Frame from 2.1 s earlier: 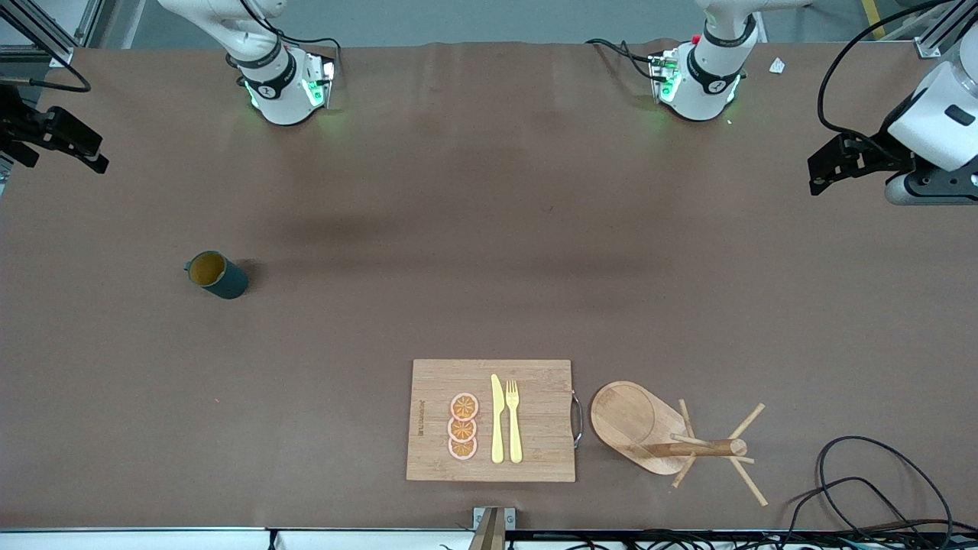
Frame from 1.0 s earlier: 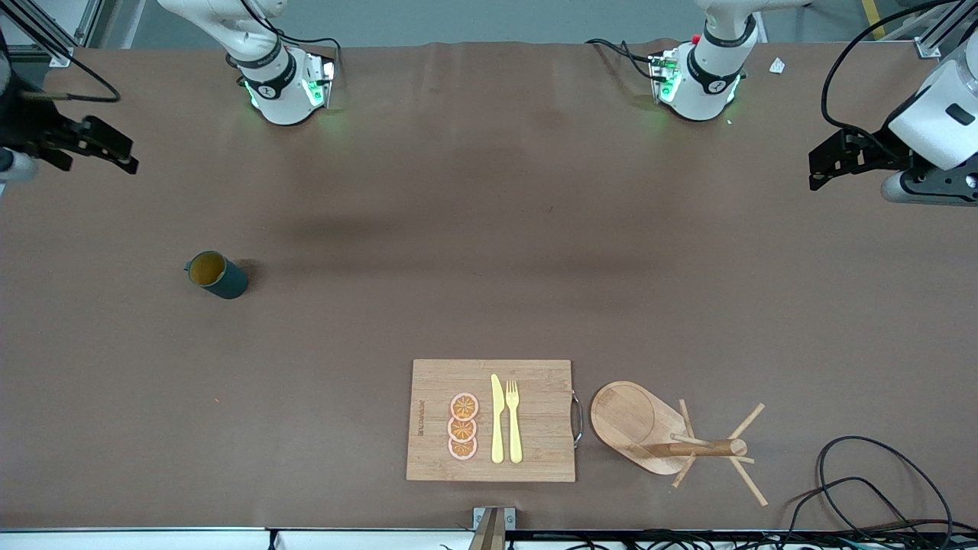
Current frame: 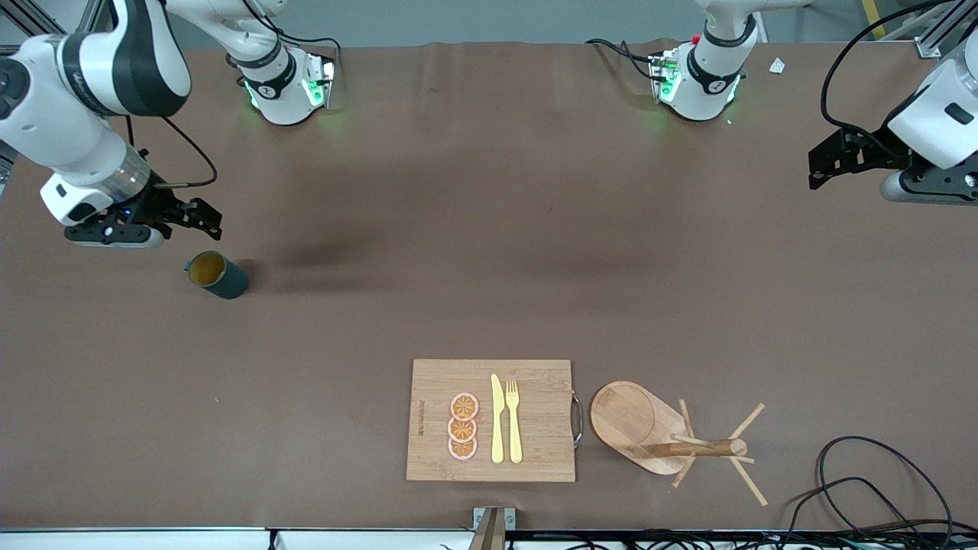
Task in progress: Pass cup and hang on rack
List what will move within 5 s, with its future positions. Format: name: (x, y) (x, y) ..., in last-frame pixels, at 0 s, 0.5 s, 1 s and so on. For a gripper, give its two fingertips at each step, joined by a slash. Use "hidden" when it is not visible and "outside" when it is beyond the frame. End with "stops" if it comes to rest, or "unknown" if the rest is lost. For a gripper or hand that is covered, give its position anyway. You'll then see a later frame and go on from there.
dark teal mug: (217, 275) (217, 275) (217, 275) (217, 275) (217, 275) (217, 275) (216, 278) (235, 265) (353, 235) (466, 213) (511, 212)
robot's left gripper: (813, 185)/(883, 189) (821, 183)/(890, 185) (826, 181)/(895, 183) (822, 181)/(892, 183) (822, 181)/(891, 183) (822, 181)/(892, 183) (823, 181)/(892, 183) (824, 181)/(893, 183) (815, 189)/(883, 192) (800, 202)/(867, 206) (784, 215)/(848, 217)
robot's right gripper: (169, 234)/(215, 235) (185, 260)/(226, 264) (195, 264)/(235, 268) (205, 266)/(242, 270) (212, 268)/(240, 271) (226, 272)/(235, 273) (228, 275)/(229, 275) (243, 266)/(244, 267) (370, 237)/(371, 238) (486, 213)/(488, 214) (538, 224)/(540, 225)

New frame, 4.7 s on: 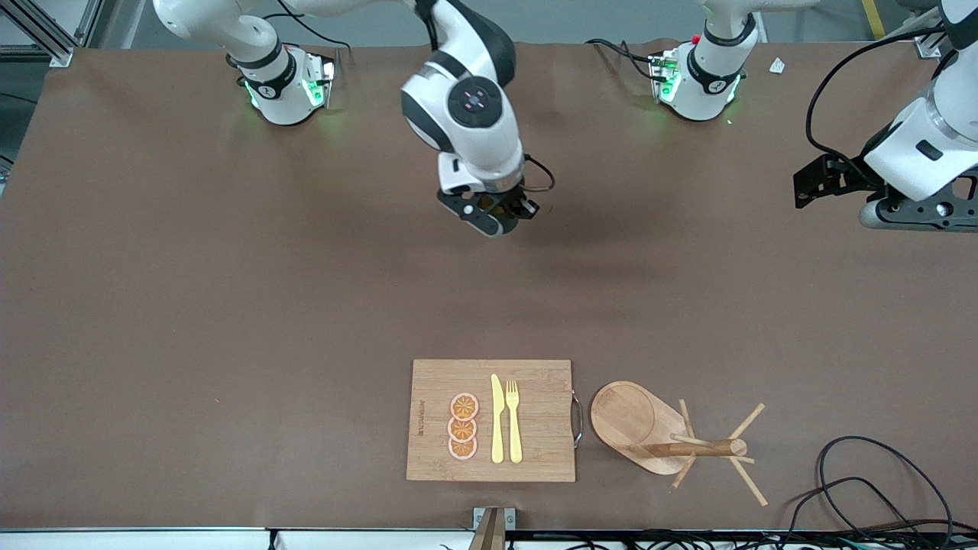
dark teal mug: (503, 208) (516, 214) (530, 221) (543, 227) stops
robot's left gripper: (799, 203)/(865, 206) (775, 240)/(836, 240) (750, 278)/(807, 276) (750, 283)/(806, 280) (750, 292)/(806, 286) (739, 288)/(794, 280) (707, 266)/(763, 257) (608, 233)/(661, 221) (558, 208)/(604, 192) (526, 191)/(567, 174) (510, 190)/(545, 175)
robot's right gripper: (512, 212)/(513, 213) (544, 234)/(546, 235) (550, 231)/(551, 232) (550, 230)/(552, 231) (553, 231)/(557, 235) (539, 215)/(563, 240) (452, 181)/(495, 211) (328, 208)/(379, 230) (212, 193)/(270, 204) (124, 202)/(183, 207) (51, 189)/(113, 193)

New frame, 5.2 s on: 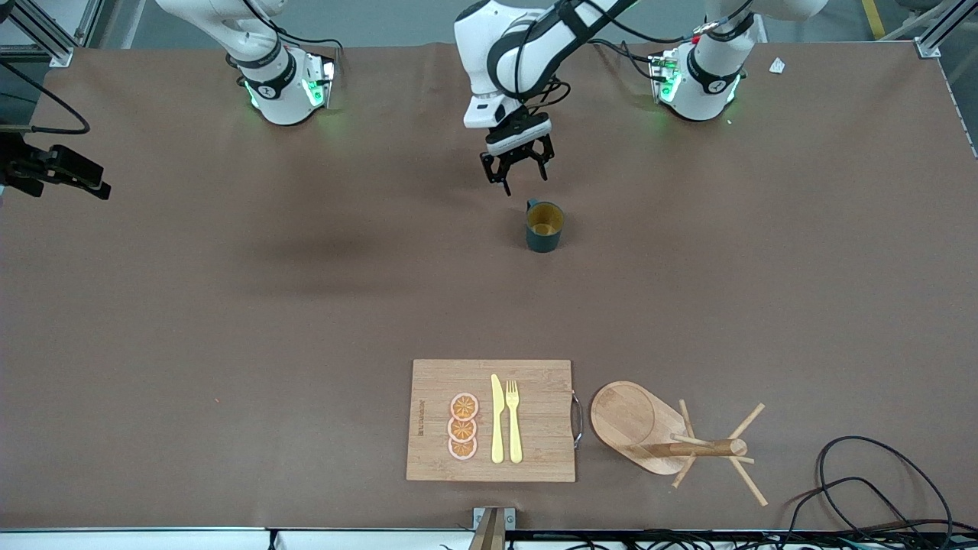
dark teal mug: (544, 228) (544, 228) (544, 228) (543, 230) (535, 237) (523, 264) (556, 292) (595, 315) (605, 326) (600, 333) (602, 339)
robot's left gripper: (510, 194)/(543, 179) (518, 205)/(549, 191) (517, 213)/(544, 200) (523, 218)/(543, 209) (522, 221)/(530, 217) (501, 247)/(509, 242) (533, 277)/(541, 270) (577, 298)/(585, 290) (594, 312)/(601, 303) (591, 320)/(596, 310) (603, 325)/(608, 315)

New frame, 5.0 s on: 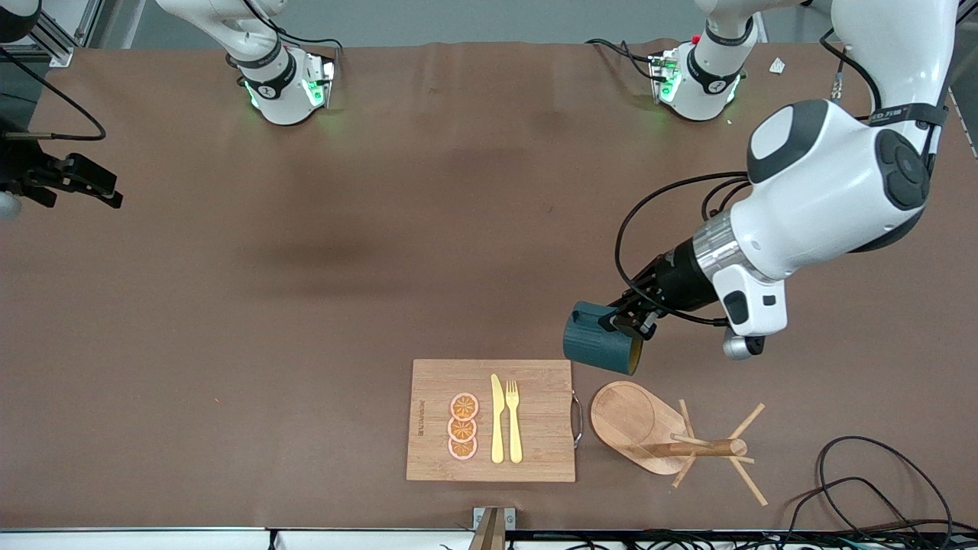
dark teal mug: (602, 339) (606, 340) (626, 353) (640, 378) (655, 403) (661, 414) (666, 422) (671, 431) (674, 433) stops
robot's left gripper: (603, 325)/(607, 315) (613, 326)/(616, 315) (639, 339)/(641, 329) (670, 368)/(669, 358) (681, 393)/(678, 382) (681, 409)/(677, 398) (683, 416)/(679, 405) (694, 423)/(690, 412) (701, 425)/(696, 414) stops

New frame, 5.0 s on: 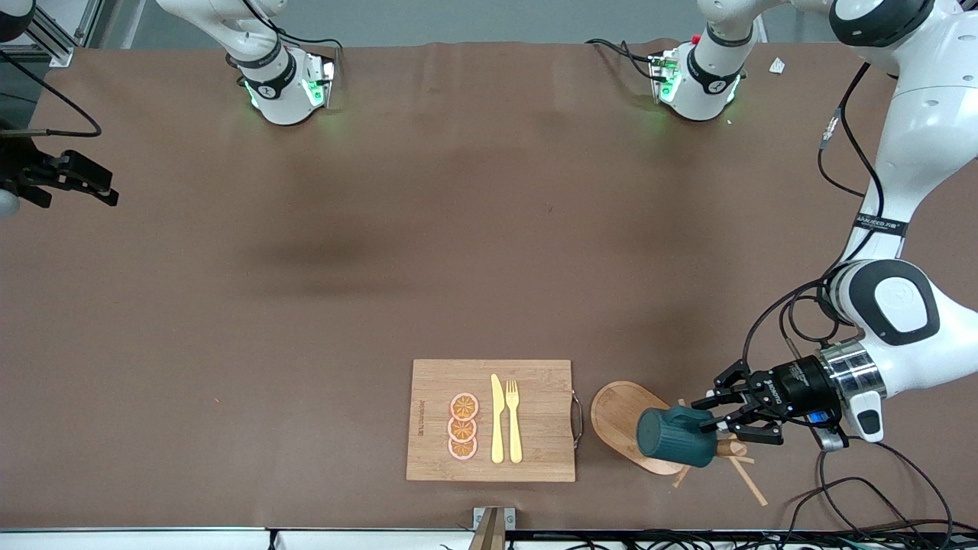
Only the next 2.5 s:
robot's left gripper: (702, 429)/(696, 412) (728, 437)/(712, 390) (714, 345)/(744, 318) (788, 274)/(848, 269) (831, 182)/(902, 179) (827, 149)/(894, 145)

